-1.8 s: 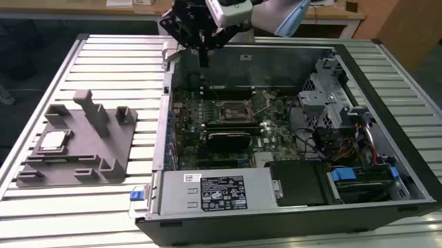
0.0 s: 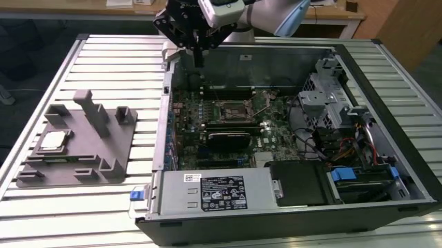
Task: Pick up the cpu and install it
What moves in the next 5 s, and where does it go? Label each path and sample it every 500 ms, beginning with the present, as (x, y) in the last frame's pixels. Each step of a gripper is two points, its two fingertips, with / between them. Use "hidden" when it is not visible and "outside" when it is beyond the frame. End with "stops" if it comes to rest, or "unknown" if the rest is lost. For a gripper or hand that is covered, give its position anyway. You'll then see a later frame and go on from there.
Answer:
gripper: (199, 65)/(198, 65) (195, 65)/(195, 65) (192, 65)/(191, 65) (188, 65)/(188, 65) (184, 65)/(184, 65) (180, 65)/(179, 65) (176, 65)/(175, 65) (170, 65)/(170, 65) (164, 65)/(164, 65) (158, 65)/(158, 65) (150, 65)/(150, 65)

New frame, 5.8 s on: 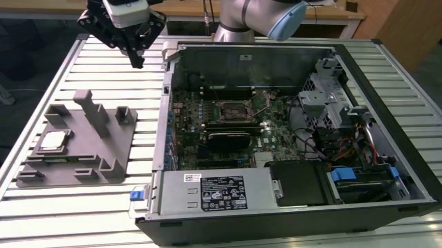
gripper: (138, 65)/(138, 65) (132, 65)/(131, 65) (127, 66)/(127, 66) (123, 68)/(122, 68) (119, 69)/(119, 69) (115, 69)/(114, 69) (110, 69)/(109, 69) (104, 70)/(104, 70) (99, 70)/(99, 70) (95, 70)/(95, 70) (91, 71)/(90, 71)

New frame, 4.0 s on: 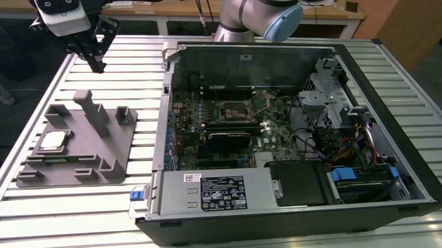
gripper: (99, 70)/(99, 70) (95, 70)/(95, 70) (91, 71)/(90, 71) (85, 72)/(85, 72) (79, 73)/(79, 73) (74, 74)/(74, 74) (70, 75)/(70, 75) (69, 76)/(68, 76) (67, 78)/(67, 78) (65, 80)/(65, 80) (63, 82)/(63, 82)

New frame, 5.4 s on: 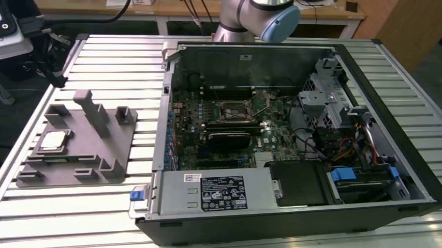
gripper: (62, 84)/(61, 84) (60, 86)/(59, 86) (57, 88)/(57, 88) (55, 90)/(55, 90) (53, 92)/(53, 92) (51, 94)/(51, 94) (49, 95)/(49, 95) stops

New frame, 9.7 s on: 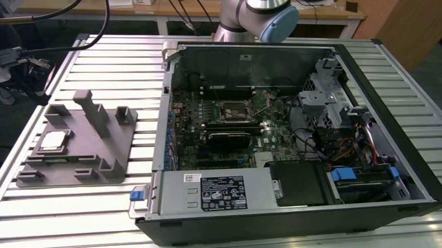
gripper: (45, 102)/(45, 102) (45, 102)/(45, 102) (45, 102)/(44, 102) (45, 102)/(44, 102) (44, 103)/(44, 103) (44, 104)/(44, 104) (43, 105)/(43, 105) (42, 107)/(42, 107) (42, 109)/(41, 109) (41, 110)/(40, 110) (40, 112)/(40, 112)

